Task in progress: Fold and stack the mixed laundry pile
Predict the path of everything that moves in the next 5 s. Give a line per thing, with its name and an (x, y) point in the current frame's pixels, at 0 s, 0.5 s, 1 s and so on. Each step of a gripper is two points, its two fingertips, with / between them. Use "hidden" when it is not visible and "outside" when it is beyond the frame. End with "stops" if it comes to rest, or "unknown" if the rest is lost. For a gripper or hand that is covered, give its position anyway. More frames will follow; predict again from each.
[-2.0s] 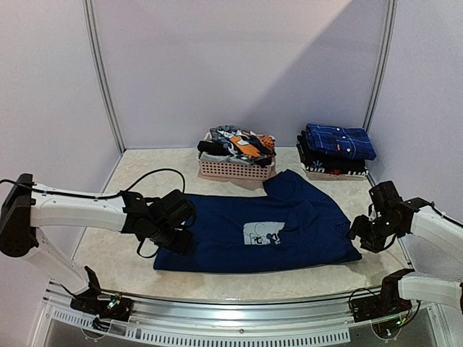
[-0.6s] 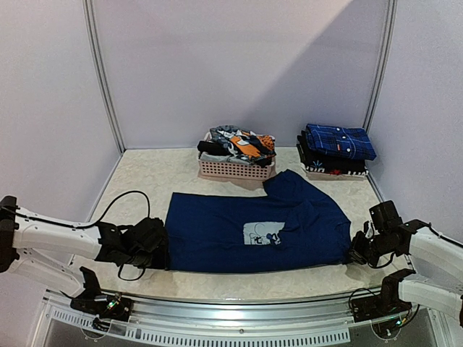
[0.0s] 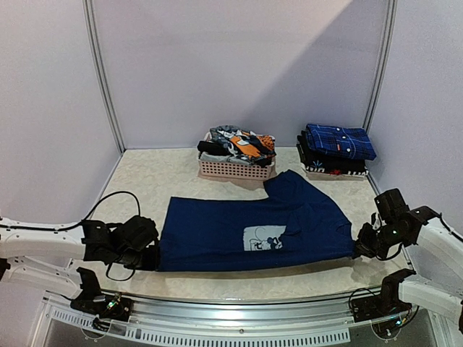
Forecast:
robot's left gripper: (158, 262)/(159, 262) (149, 272)/(154, 272) (141, 252)/(165, 252) (151, 227)/(175, 228) (157, 219)/(180, 221) (164, 221)/(184, 224) (167, 223)/(186, 225) (168, 223)/(187, 226) (169, 223)/(188, 226) (163, 220)/(182, 221) (151, 211)/(169, 210)
robot's right gripper: (355, 249)/(356, 250) (353, 265)/(358, 269) (350, 242)/(367, 257) (342, 203)/(361, 218) (316, 175)/(337, 180) (291, 168)/(308, 168) (283, 170)/(296, 170) (286, 174)/(297, 175) (291, 175)/(292, 175) (291, 177)/(291, 177) (292, 168)/(292, 168)

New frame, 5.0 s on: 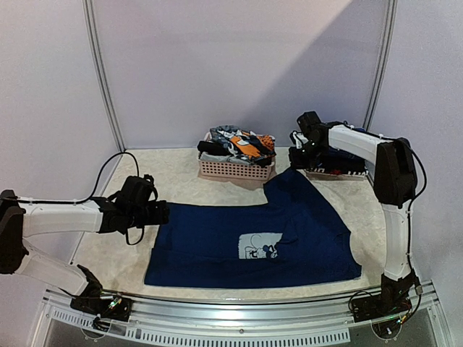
navy T-shirt with cartoon print: (263, 239) (263, 239) (263, 239) (263, 239) (263, 239) (263, 240) (262, 242) (261, 243) (260, 245) (259, 247) (258, 250)
robot's left gripper: (151, 212)/(169, 211) (153, 203)/(169, 201) (163, 199)/(172, 199) (167, 201)/(168, 201) (169, 202)/(169, 202) (169, 204)/(169, 204) (166, 205)/(166, 205) (164, 207)/(164, 207) (162, 209)/(162, 209) (161, 210)/(161, 210) (159, 213)/(159, 213)
robot's right gripper: (292, 168)/(292, 168) (294, 170)/(294, 170) (295, 169)/(295, 169) (296, 168)/(296, 168) (301, 174)/(302, 174) (312, 177)/(312, 177) (320, 180)/(320, 180) (325, 182)/(325, 182) (331, 187)/(331, 187) (335, 196)/(335, 196) (336, 201)/(337, 201)

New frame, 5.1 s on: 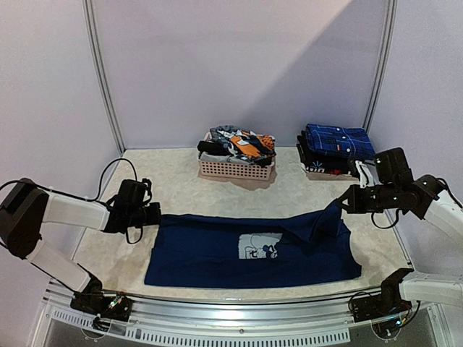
robot's left gripper: (159, 213)/(159, 213) (157, 216)/(157, 216) (159, 222)/(159, 222) (154, 229)/(155, 229) (147, 217)/(156, 216) (175, 205)/(183, 206) (246, 221)/(251, 226) (294, 254)/(296, 262) (307, 263)/(309, 269) (309, 256)/(310, 259) (309, 261)/(309, 261)
robot's right gripper: (336, 203)/(337, 203) (339, 211)/(340, 211) (340, 230)/(341, 230) (346, 241)/(346, 242) (338, 243)/(349, 246) (322, 230)/(331, 232) (320, 228)/(330, 230) (337, 214)/(347, 218) (342, 213)/(351, 217) (338, 217)/(347, 220) (338, 217)/(347, 220)

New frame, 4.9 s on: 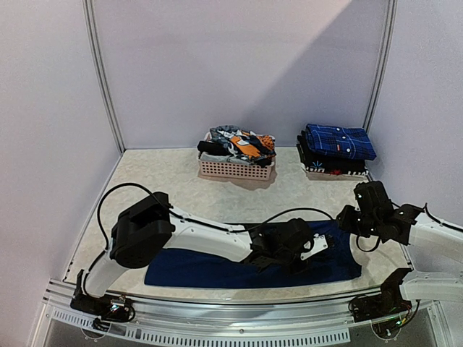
navy T-shirt with cartoon print: (253, 254) (253, 254) (253, 254) (253, 254) (253, 254) (245, 249) (235, 244) (225, 242) (216, 242) (210, 245) (206, 250)
robot's left gripper: (310, 257)/(310, 257) (311, 270)/(311, 270) (304, 272)/(305, 281) (275, 234)/(282, 251) (224, 207)/(236, 215) (208, 208)/(220, 214) (197, 220)/(209, 225) (192, 230)/(203, 233) (185, 238)/(198, 241) (193, 206)/(207, 211) (202, 202)/(216, 207)
robot's right gripper: (337, 217)/(346, 221) (340, 217)/(348, 220) (335, 222)/(343, 224) (318, 233)/(326, 235) (313, 239)/(321, 241) (303, 225)/(312, 228) (290, 211)/(298, 213) (273, 200)/(280, 202) (250, 195)/(256, 198) (233, 201)/(239, 202) (229, 209)/(235, 210)

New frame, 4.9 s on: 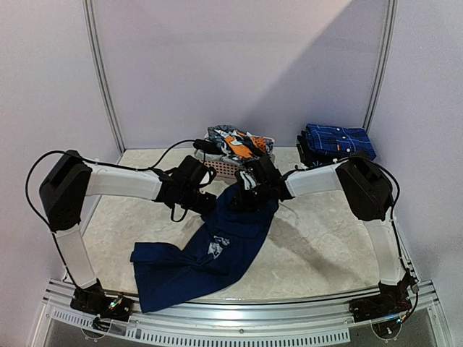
navy T-shirt with cartoon print: (206, 249) (207, 250) (209, 251) (206, 251) (194, 250) (183, 247) (171, 243) (159, 236) (156, 232) (153, 228) (150, 225)
robot's left gripper: (201, 202)/(214, 207) (213, 198)/(225, 202) (227, 201)/(227, 201) (217, 203)/(218, 203) (193, 200)/(193, 200) (168, 198)/(168, 198) (152, 193)/(152, 193) (147, 169)/(147, 169) (135, 172)/(140, 168) (130, 176)/(145, 167) (149, 198)/(167, 199)
robot's right gripper: (228, 208)/(233, 209) (230, 210)/(236, 210) (233, 211)/(239, 211) (246, 215)/(254, 214) (250, 206)/(261, 206) (252, 209)/(263, 208) (252, 210)/(262, 210) (252, 211)/(262, 211) (254, 216)/(264, 216) (250, 219)/(259, 218) (257, 224)/(271, 222)

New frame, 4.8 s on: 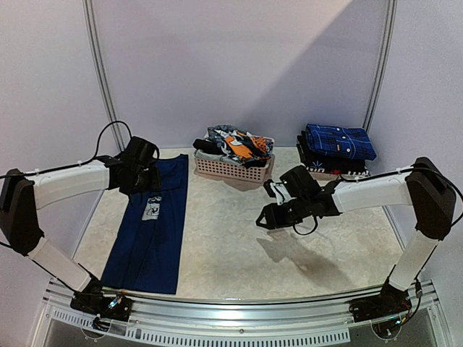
navy T-shirt with cartoon print: (150, 225) (150, 225) (150, 225) (150, 225) (150, 225) (151, 225) (163, 226) (177, 226) stops
robot's left gripper: (142, 185)/(158, 182) (156, 222)/(173, 227) (161, 255)/(175, 264) (158, 278)/(171, 286) (168, 287)/(179, 293) (176, 294)/(176, 294) (202, 285)/(202, 285) (233, 262)/(243, 268) (192, 255)/(207, 267) (160, 279)/(171, 291) (157, 290)/(167, 301)
robot's right gripper: (257, 224)/(267, 223) (259, 220)/(277, 218) (262, 217)/(282, 215) (263, 218)/(284, 214) (264, 218)/(285, 215) (264, 218)/(285, 215) (272, 219)/(294, 216) (283, 214)/(304, 214) (258, 224)/(275, 223) (241, 251)/(256, 247) (239, 253)/(255, 249)

